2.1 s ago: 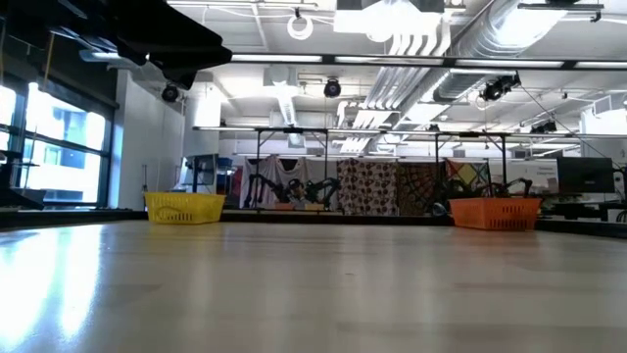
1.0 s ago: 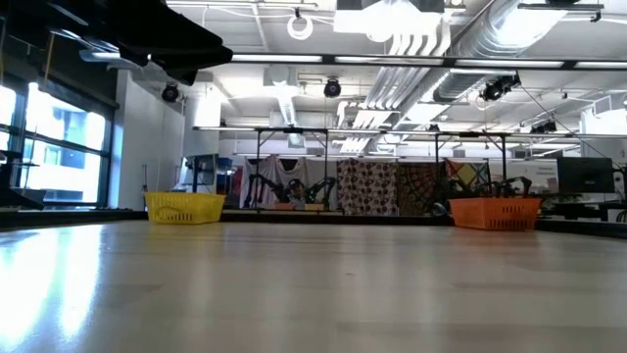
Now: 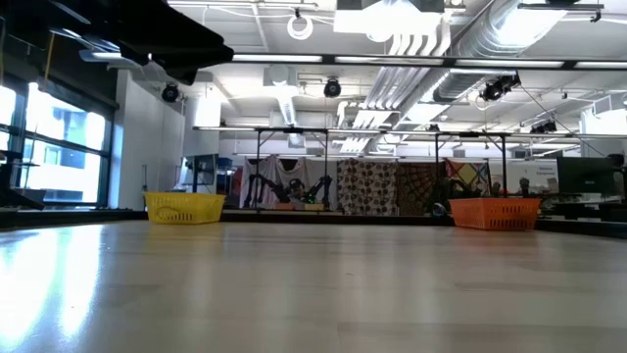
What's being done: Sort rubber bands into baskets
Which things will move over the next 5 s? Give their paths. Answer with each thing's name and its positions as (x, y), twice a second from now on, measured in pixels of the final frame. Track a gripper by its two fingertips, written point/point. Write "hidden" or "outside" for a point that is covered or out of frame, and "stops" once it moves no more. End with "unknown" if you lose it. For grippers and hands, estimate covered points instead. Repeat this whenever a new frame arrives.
robot's left gripper: (232, 53)/(223, 44) (245, 53)/(244, 52) (250, 37)/(250, 37) (229, 34)/(229, 34) (194, 40)/(194, 40) (182, 69)/(182, 69) (175, 83)/(175, 83) (168, 90)/(168, 90) (168, 95)/(168, 95) stops
robot's right gripper: outside outside (530, 120)/(530, 120) (404, 121)/(404, 121) (414, 110)/(414, 110) (445, 93)/(445, 93) (469, 83)/(469, 83) (469, 104)/(469, 104) (475, 125)/(475, 125) stops

